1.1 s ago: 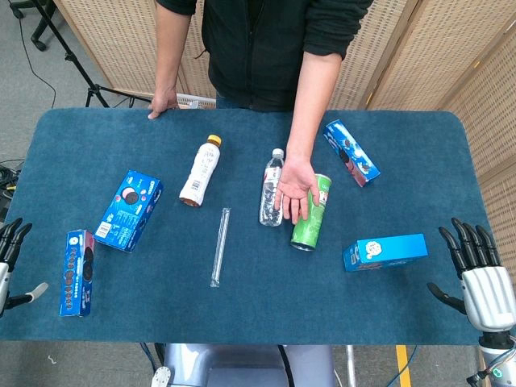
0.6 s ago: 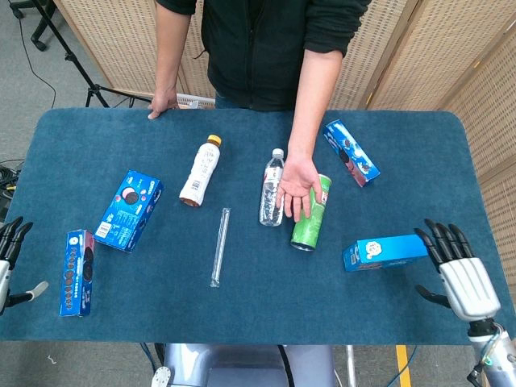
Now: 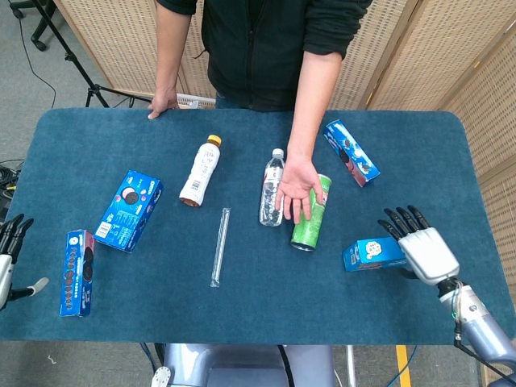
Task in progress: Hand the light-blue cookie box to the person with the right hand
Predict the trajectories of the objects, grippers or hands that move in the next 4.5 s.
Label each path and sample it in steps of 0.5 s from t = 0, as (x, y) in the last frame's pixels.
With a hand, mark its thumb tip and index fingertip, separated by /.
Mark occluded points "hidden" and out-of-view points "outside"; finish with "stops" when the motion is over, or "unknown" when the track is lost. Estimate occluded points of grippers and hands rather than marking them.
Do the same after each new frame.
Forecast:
light-blue cookie box: (385, 252) (381, 250) (362, 247) (353, 230) (314, 214) (295, 199) (295, 193) (298, 189) stops
right robot hand: (401, 271)/(380, 222) (381, 261)/(371, 233) (371, 258)/(368, 224) (362, 237)/(363, 199) (324, 213)/(335, 181) (302, 197)/(316, 170) (302, 191)/(317, 165) (305, 182)/(323, 136) (322, 189)/(343, 124) (376, 205)/(383, 137)
human hand on the right: (320, 203)/(308, 219) (322, 206)/(309, 223) (320, 208)/(307, 225) (320, 208)/(307, 225) (320, 208)/(306, 225) (320, 203)/(298, 225) (322, 191)/(296, 223) (325, 180)/(297, 220) stops

